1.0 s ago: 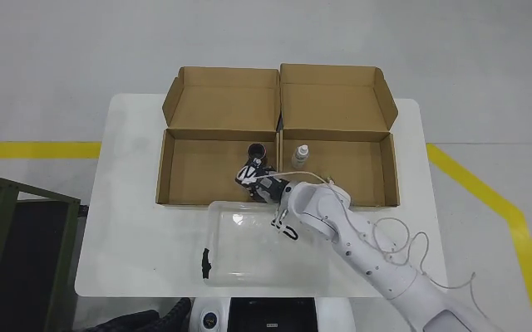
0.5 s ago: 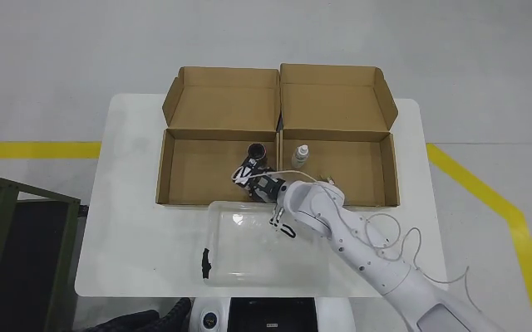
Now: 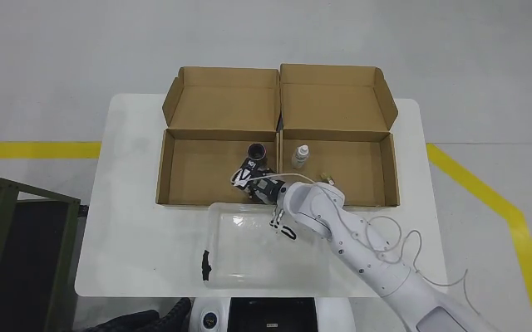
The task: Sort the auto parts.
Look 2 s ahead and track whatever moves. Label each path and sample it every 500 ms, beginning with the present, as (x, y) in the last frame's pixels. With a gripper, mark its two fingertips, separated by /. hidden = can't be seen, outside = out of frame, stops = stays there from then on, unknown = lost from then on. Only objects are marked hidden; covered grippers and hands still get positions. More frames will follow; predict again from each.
robot's right gripper: (239, 186)/(250, 169) (228, 187)/(240, 167) (250, 188)/(264, 165) (313, 184)/(333, 162) (356, 203)/(402, 172)

